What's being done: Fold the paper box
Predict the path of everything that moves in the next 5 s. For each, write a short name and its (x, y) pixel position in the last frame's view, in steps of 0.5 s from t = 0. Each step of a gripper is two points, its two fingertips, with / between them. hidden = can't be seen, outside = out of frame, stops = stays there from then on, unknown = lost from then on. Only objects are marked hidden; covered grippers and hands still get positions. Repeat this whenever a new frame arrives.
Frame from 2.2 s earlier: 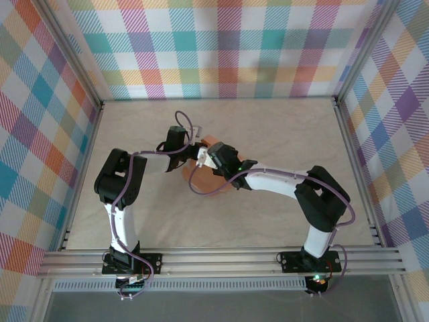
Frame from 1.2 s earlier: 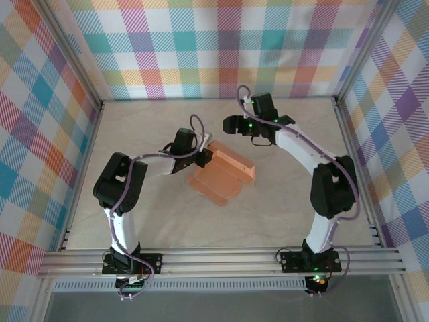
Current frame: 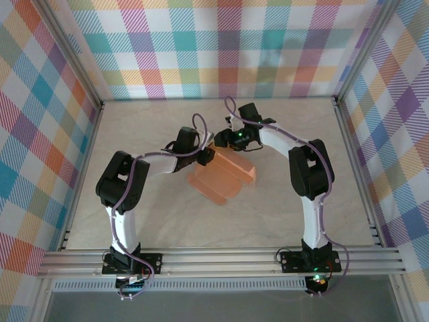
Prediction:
orange paper box: (222, 172) (220, 170) (219, 168) (225, 169) (225, 168) (227, 168) (229, 166) (232, 148) (230, 140) (229, 138) (228, 136)
robot's left gripper: (210, 148)/(214, 151) (212, 148)/(213, 149) (213, 149)/(213, 149) (217, 150)/(217, 150) (220, 148)/(220, 148) (220, 147)/(220, 148) (220, 147)/(220, 147) (217, 139)/(217, 138) stops
robot's right gripper: (215, 142)/(223, 143) (214, 142)/(221, 144) (215, 139)/(221, 142) (224, 133)/(231, 136) (222, 134)/(228, 140) (222, 133)/(227, 138) (224, 131)/(231, 138) (275, 124)/(281, 133) (254, 133)/(257, 140) (250, 124)/(251, 131) (256, 127)/(258, 134)

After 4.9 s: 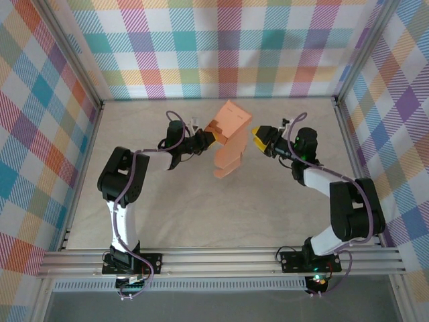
orange paper box: (229, 136) (226, 136) (225, 136) (227, 138) (229, 139) (231, 138) (232, 136) (232, 137) (232, 138) (233, 140) (234, 144)
robot's right gripper: (254, 127)/(256, 134) (250, 120)/(251, 127) (245, 121)/(246, 128) (247, 123)/(249, 131) (247, 115)/(253, 123) (254, 110)/(258, 118) (251, 114)/(255, 122) (257, 115)/(261, 122) (247, 115)/(250, 122) (245, 123)/(247, 128) (246, 130)/(248, 133)

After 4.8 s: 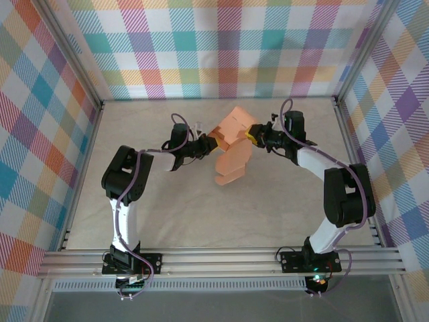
orange paper box: (234, 144) (234, 146) (232, 143) (229, 145) (227, 147) (227, 148) (227, 148) (228, 149) (230, 152) stops
robot's left gripper: (221, 143)/(221, 142) (220, 143)/(220, 143) (219, 143)/(219, 143) (212, 142)/(213, 142) (211, 143)/(211, 143) (211, 142)/(211, 142) (211, 142)/(211, 142) (211, 142)/(211, 142) (214, 145)/(214, 145) (218, 146)/(219, 146) (219, 142)/(219, 142)
robot's right gripper: (246, 129)/(247, 131) (247, 132)/(247, 133) (255, 119)/(261, 127) (231, 96)/(243, 99) (218, 109)/(230, 110) (217, 114)/(228, 115) (221, 116)/(223, 116) (220, 116)/(224, 117) (230, 112)/(243, 113) (258, 110)/(267, 112) (237, 123)/(246, 123)

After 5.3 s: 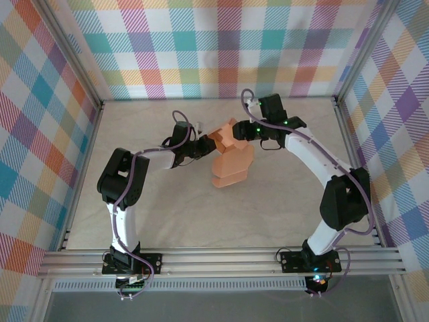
orange paper box: (231, 152) (232, 152) (232, 152) (232, 150) (233, 148) (233, 145) (234, 145) (235, 144) (234, 145) stops
robot's right gripper: (234, 128)/(243, 126) (231, 131)/(240, 126) (234, 130)/(240, 124) (236, 125)/(239, 121) (236, 123)/(239, 119) (237, 122)/(240, 117) (240, 120)/(241, 118) (239, 118)/(239, 117) (237, 122)/(241, 117) (229, 127)/(244, 114) (246, 118)/(266, 112)

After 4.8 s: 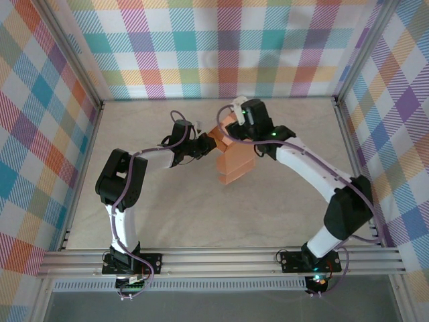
orange paper box: (233, 148) (232, 143) (230, 142) (227, 149) (225, 155) (223, 160) (223, 160) (231, 156) (239, 153) (245, 150) (245, 150)
robot's left gripper: (219, 143)/(219, 143) (216, 135)/(216, 135) (208, 153)/(209, 153) (211, 170)/(211, 169) (200, 179)/(213, 159) (180, 147)/(200, 138) (187, 163)/(194, 159) (207, 176)/(214, 172) (213, 178)/(221, 174) (200, 147)/(206, 143) (212, 155)/(217, 153)
robot's right gripper: (234, 120)/(253, 110) (255, 121)/(275, 119) (262, 122)/(282, 121) (268, 125)/(288, 123) (270, 126)/(291, 124) (280, 133)/(298, 138) (253, 151)/(264, 162) (246, 122)/(256, 132) (262, 119)/(272, 130) (281, 130)/(292, 141) (290, 155)/(299, 165)

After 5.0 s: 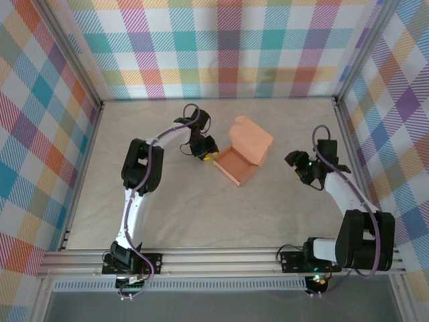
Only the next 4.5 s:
robot's left gripper: (212, 156)/(217, 153) (219, 176)/(225, 174) stops
robot's right gripper: (289, 157)/(298, 167) (274, 168)/(280, 175) (274, 159)/(281, 165) (266, 165)/(269, 166) (262, 164)/(264, 164) (260, 163)/(262, 163) (260, 167)/(263, 166) (261, 166)/(261, 166) (256, 166)/(263, 165) (253, 168)/(266, 165)

